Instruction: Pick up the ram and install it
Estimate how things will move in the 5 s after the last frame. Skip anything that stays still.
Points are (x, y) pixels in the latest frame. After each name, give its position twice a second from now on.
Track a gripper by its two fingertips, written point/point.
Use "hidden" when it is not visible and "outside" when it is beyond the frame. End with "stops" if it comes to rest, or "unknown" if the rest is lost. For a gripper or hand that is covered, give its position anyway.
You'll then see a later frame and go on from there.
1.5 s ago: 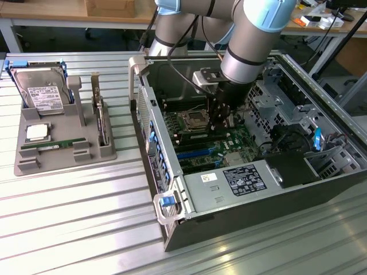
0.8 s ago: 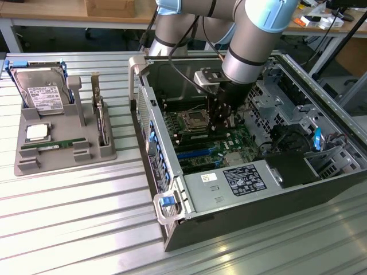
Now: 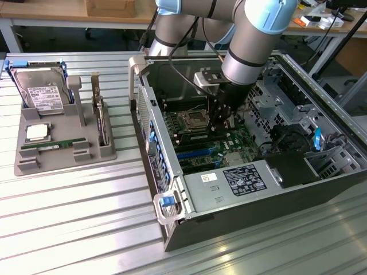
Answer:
gripper: (211, 133)/(211, 134) (210, 130)/(212, 135) (211, 129)/(212, 131) (225, 128)/(225, 128) (238, 126)/(238, 126) (243, 122)/(243, 122) (243, 121)/(243, 121) (233, 126)/(233, 126) (228, 129)/(228, 129) (229, 127)/(229, 127) (221, 128)/(221, 128)

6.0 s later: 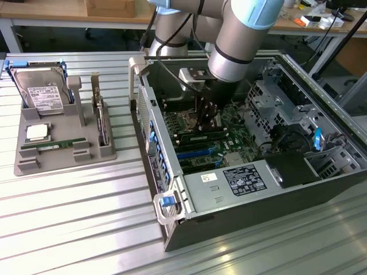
gripper: (192, 133)/(192, 133) (187, 135)/(187, 136) (188, 132)/(189, 132) (202, 130)/(202, 130) (213, 128)/(213, 128) (228, 126)/(228, 126) (237, 123)/(237, 123) (242, 114)/(243, 114) (246, 114)/(246, 114) stops

